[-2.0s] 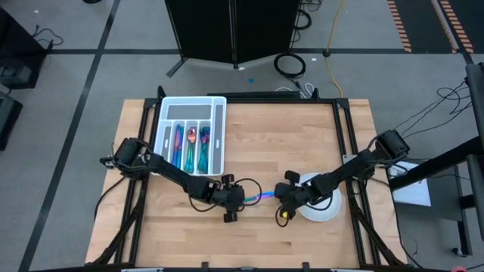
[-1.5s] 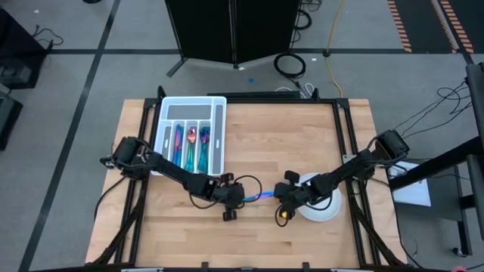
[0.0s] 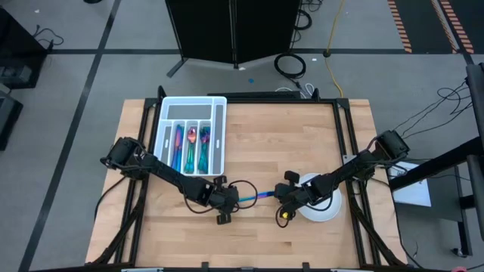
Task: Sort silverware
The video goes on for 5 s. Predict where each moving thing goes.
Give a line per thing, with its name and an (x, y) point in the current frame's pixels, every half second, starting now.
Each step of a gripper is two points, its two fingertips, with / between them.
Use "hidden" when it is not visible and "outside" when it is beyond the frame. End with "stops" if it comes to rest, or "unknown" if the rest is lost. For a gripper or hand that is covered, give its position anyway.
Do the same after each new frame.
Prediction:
iridescent knife: (256, 196) (255, 197) (255, 197) (255, 197) (254, 198) (252, 198) (251, 198) (250, 198) (249, 197) (237, 187) (209, 163)
robot's left gripper: (228, 202)/(228, 205) (228, 201)/(228, 204) (228, 201)/(228, 203) (228, 200)/(229, 203) (228, 200)/(228, 203) (230, 199)/(230, 202) (237, 199)/(237, 202) (243, 200)/(243, 202) (242, 201)/(242, 201) (241, 199)/(241, 199) (216, 167)/(217, 167)
robot's right gripper: (274, 196)/(274, 196) (271, 195)/(271, 195) (267, 192)/(268, 190) (265, 198)/(266, 190) (266, 196)/(266, 193) (266, 197)/(266, 197) (262, 197)/(262, 197) (259, 197)/(259, 197) (258, 197)/(258, 197) (257, 190)/(258, 186) (264, 189)/(264, 185)

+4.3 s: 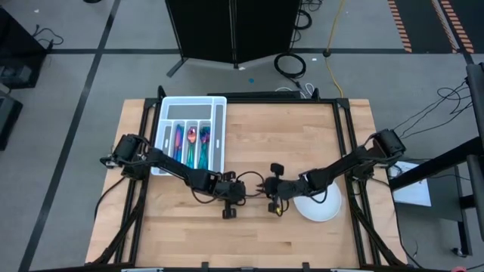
iridescent knife: (248, 196) (220, 172) (192, 148) (176, 136) (176, 141) (176, 143) (176, 145) (177, 146) stops
robot's left gripper: (242, 199)/(242, 200) (231, 181)/(231, 182) (186, 145)/(186, 145) (171, 144)/(172, 144) (174, 151)/(175, 151) (175, 152)/(176, 152) (177, 148)/(178, 149) (177, 148)/(178, 148) (177, 147)/(179, 147) (176, 147)/(181, 148) (197, 151)/(201, 154)
robot's right gripper: (256, 190)/(256, 188) (264, 189)/(264, 185) (263, 182)/(263, 179) (259, 169)/(260, 165) stops

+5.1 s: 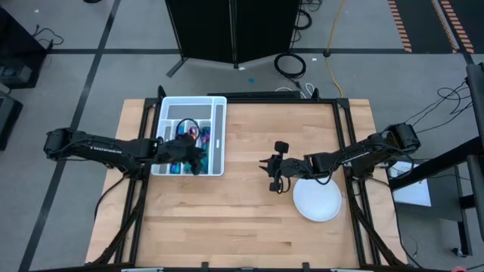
robot's left gripper: (204, 151)/(207, 154) (215, 164)/(215, 171) (197, 156)/(197, 162) (188, 150)/(188, 156) (188, 151)/(188, 157) (188, 151)/(188, 156) (188, 152)/(187, 158) (190, 155)/(190, 161) stops
robot's right gripper: (259, 165)/(259, 162) (249, 177)/(249, 174) (259, 170)/(259, 166) (273, 165)/(273, 161) (284, 161)/(284, 158) (297, 148)/(298, 146) (296, 154)/(297, 151) stops

